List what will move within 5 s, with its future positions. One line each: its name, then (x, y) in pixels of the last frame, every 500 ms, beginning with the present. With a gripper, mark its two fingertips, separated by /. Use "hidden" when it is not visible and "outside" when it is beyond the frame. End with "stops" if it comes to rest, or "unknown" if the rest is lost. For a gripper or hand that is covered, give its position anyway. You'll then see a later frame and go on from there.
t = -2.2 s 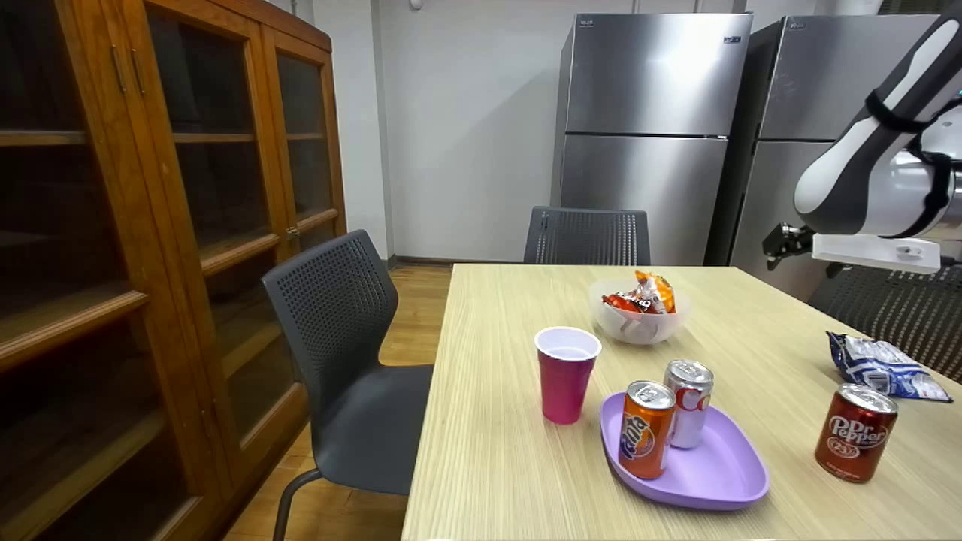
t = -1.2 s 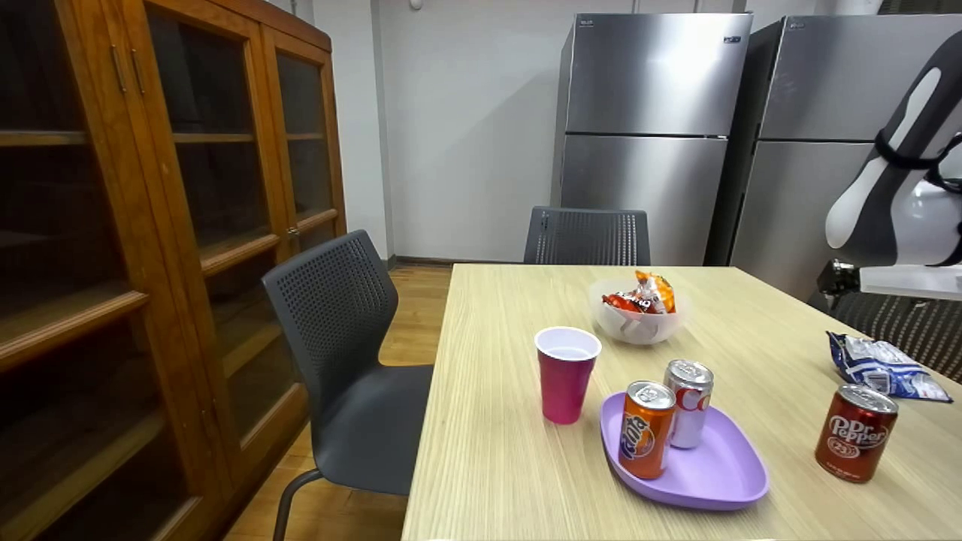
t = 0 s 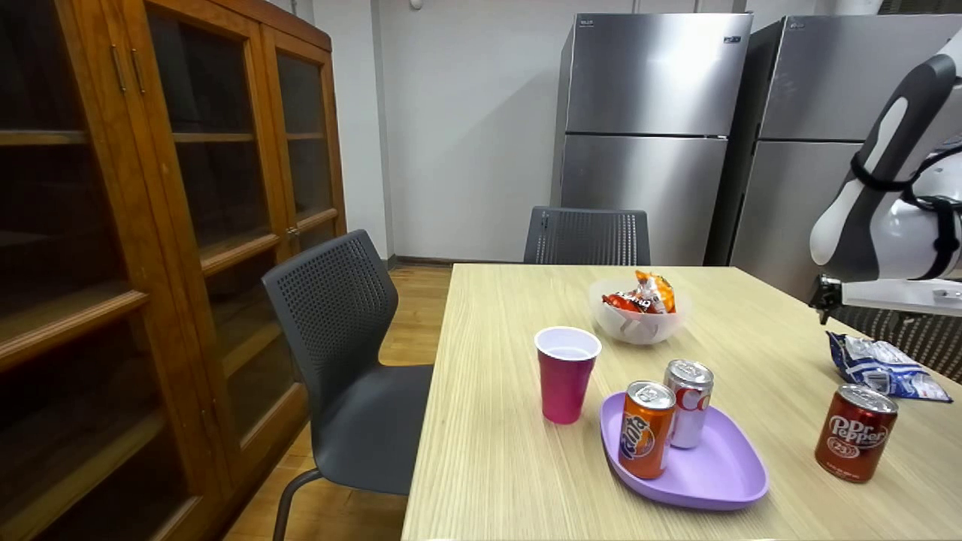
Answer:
gripper: (890, 327)/(826, 323) (871, 323)/(810, 319) (868, 331)/(808, 321) (891, 332)/(827, 321) (884, 327)/(821, 322) (870, 331)/(810, 329) (871, 331)/(811, 331) (875, 333)/(815, 336) (877, 335)/(817, 339) (866, 338)/(826, 341) (849, 340)/(844, 341)

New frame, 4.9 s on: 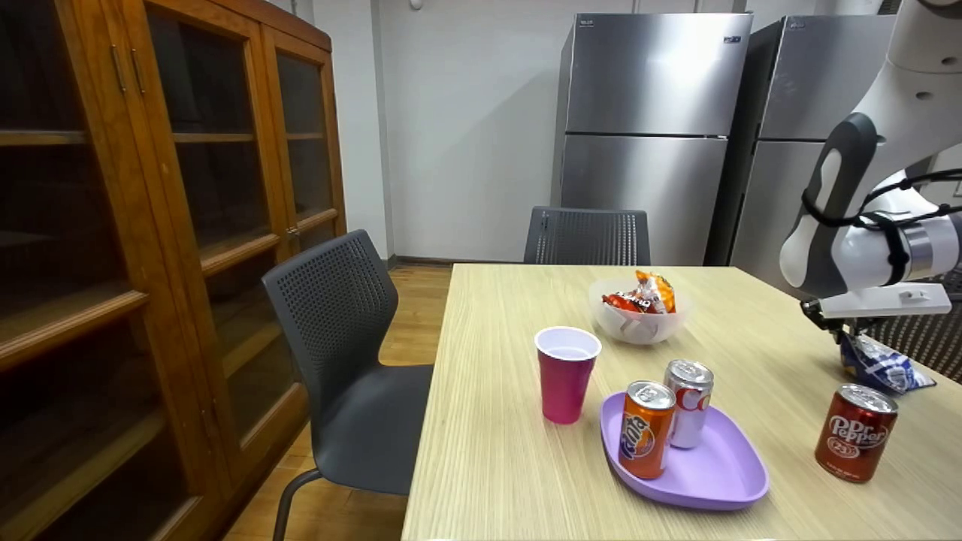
blue and white snack bag: (882, 365) (881, 364) (869, 357) (839, 329) (800, 302) (760, 276) (719, 253) (681, 242) (644, 239) (630, 242) (628, 254)
gripper: (853, 340)/(838, 341) (849, 341)/(848, 341) (841, 335)/(840, 335) (820, 306)/(819, 306) (788, 271)/(787, 272) (747, 248)/(747, 248) (710, 228)/(710, 228) (673, 218)/(673, 218) (636, 214)/(635, 214) (622, 219)/(622, 219) (620, 230)/(619, 230)

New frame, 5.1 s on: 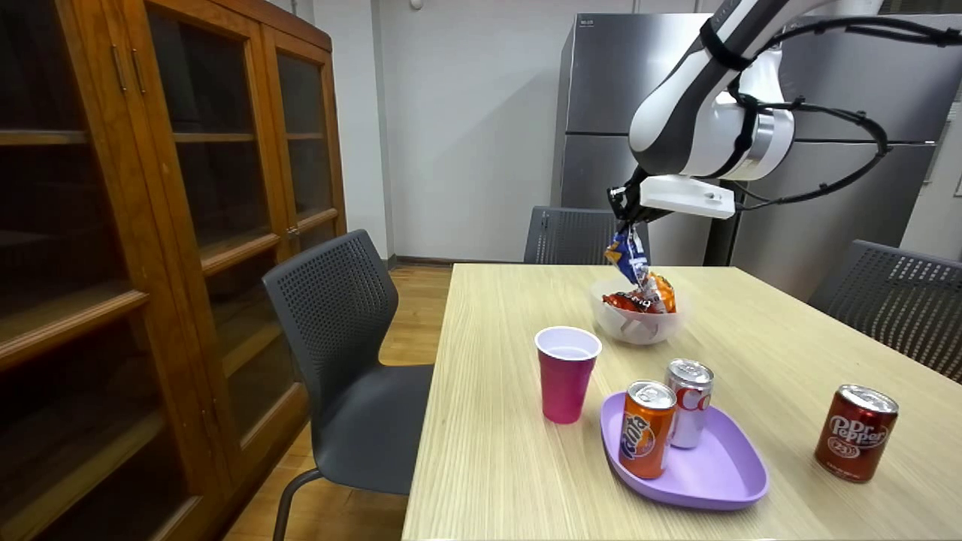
blue and white snack bag: (628, 255) (633, 269) (638, 282) stops
gripper: (620, 231)/(620, 231) (619, 247)/(618, 247) (627, 257)/(626, 257) (639, 258)/(622, 257) (651, 253)/(612, 250) (660, 238)/(620, 234) (692, 232)/(649, 227) (715, 235)/(669, 229) (714, 236)/(668, 230) (714, 248)/(668, 242) (714, 263)/(666, 255)

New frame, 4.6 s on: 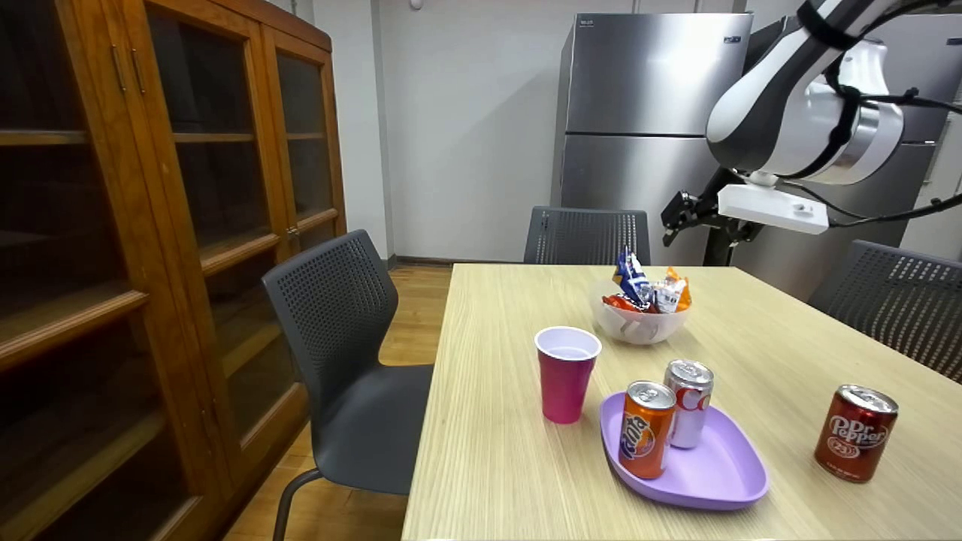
gripper: (713, 251)/(667, 245) (717, 265)/(669, 257) (745, 284)/(693, 277) (791, 305)/(731, 298) (852, 325)/(784, 320) (899, 351)/(824, 348) (905, 373)/(827, 368) (910, 392)/(828, 385) (915, 404)/(830, 396) (912, 413)/(825, 403) (911, 415)/(823, 403)

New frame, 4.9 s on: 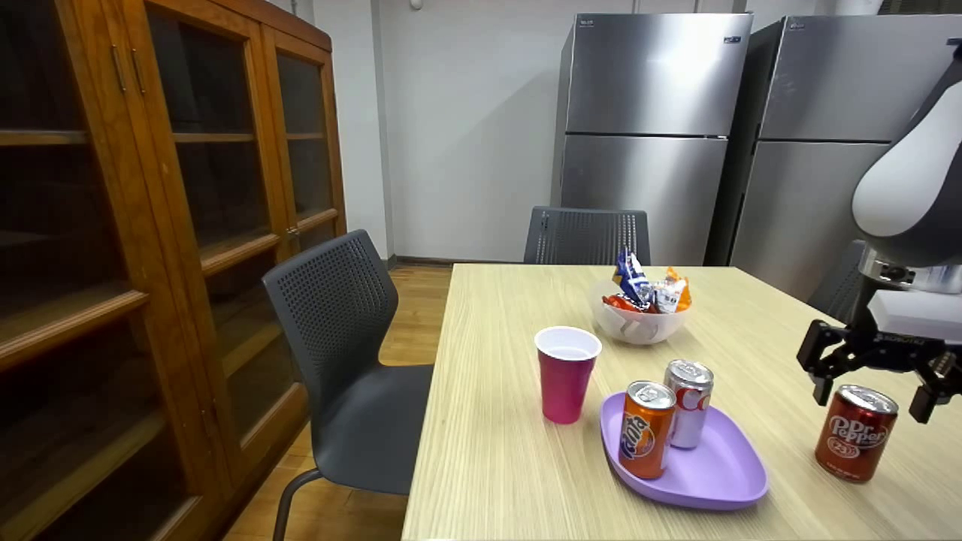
dark red Dr Pepper can: (855, 433) (857, 433) (855, 433) (846, 432) (837, 430) (826, 427) (808, 416) (772, 396) (744, 399) (742, 418) (740, 436)
gripper: (911, 415)/(823, 403) (912, 412)/(825, 399) (890, 416)/(833, 409) (880, 414)/(824, 407) (866, 413)/(813, 408) (857, 412)/(805, 409) (835, 394)/(784, 393) (796, 371)/(748, 371) (760, 373)/(712, 374) (750, 389)/(702, 390) (758, 416)/(709, 418)

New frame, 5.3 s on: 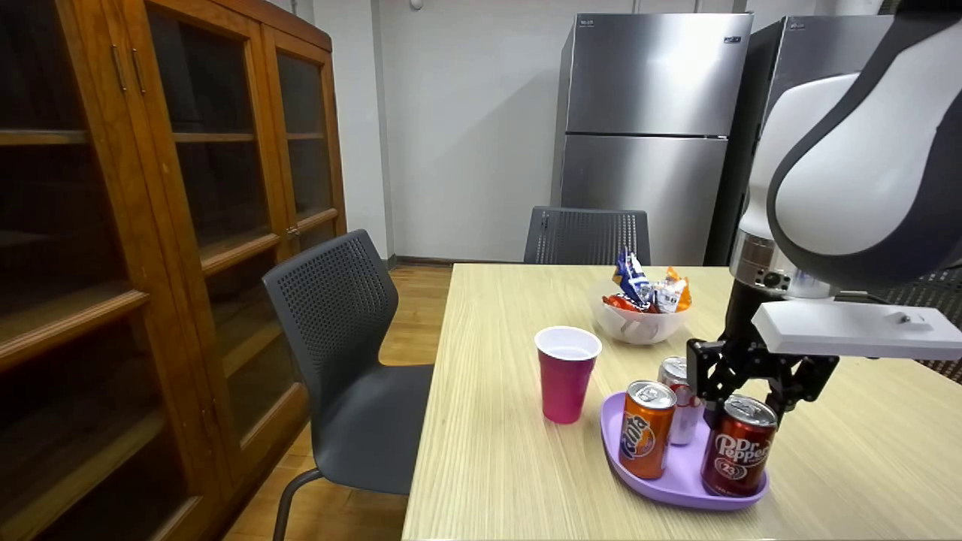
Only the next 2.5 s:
gripper: (763, 424)/(713, 424) (767, 423)/(713, 423) (777, 408)/(703, 408) (778, 375)/(704, 373) (783, 343)/(711, 339) (782, 316)/(713, 311)

